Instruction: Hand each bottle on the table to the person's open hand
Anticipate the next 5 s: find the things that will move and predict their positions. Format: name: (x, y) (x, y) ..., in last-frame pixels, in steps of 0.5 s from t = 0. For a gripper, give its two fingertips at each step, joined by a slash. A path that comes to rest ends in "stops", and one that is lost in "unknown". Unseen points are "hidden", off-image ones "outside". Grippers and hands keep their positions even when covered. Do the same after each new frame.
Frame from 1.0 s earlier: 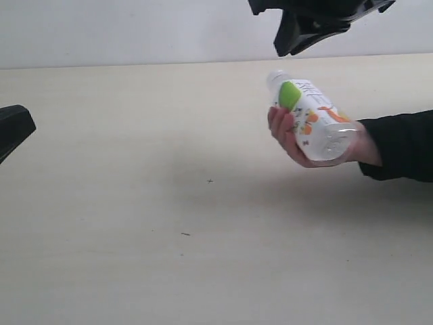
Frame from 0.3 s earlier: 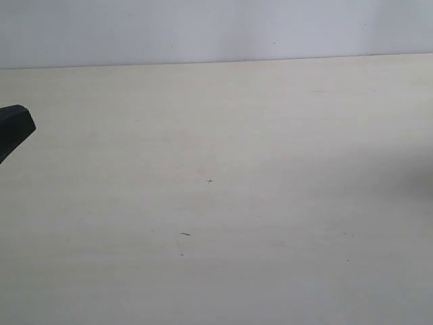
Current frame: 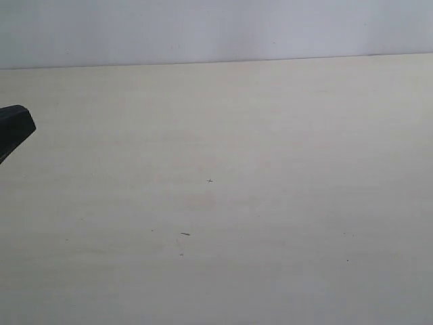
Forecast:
robot's left gripper: (31, 120)/(31, 121) (31, 120)/(31, 121) (31, 120)/(31, 121) (31, 120)/(31, 121) (31, 120)/(31, 121) (31, 120)/(31, 121) (31, 120)/(31, 121) (31, 120)/(31, 121) outside outside outside

